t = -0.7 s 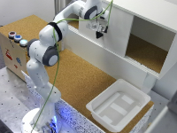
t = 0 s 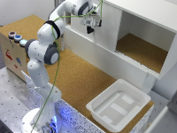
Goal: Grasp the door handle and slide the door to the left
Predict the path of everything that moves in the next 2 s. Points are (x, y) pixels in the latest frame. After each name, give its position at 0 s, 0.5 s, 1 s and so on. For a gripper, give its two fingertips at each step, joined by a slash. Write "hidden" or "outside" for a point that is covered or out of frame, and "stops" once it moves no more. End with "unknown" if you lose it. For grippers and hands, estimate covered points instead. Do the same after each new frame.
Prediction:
white sliding cabinet door with black handle: (94, 22) (91, 20) (89, 19) stops
gripper: (92, 21)/(89, 21) (88, 19)/(85, 19) (87, 19)/(84, 19) (92, 22)/(82, 21) (92, 31)/(82, 29)

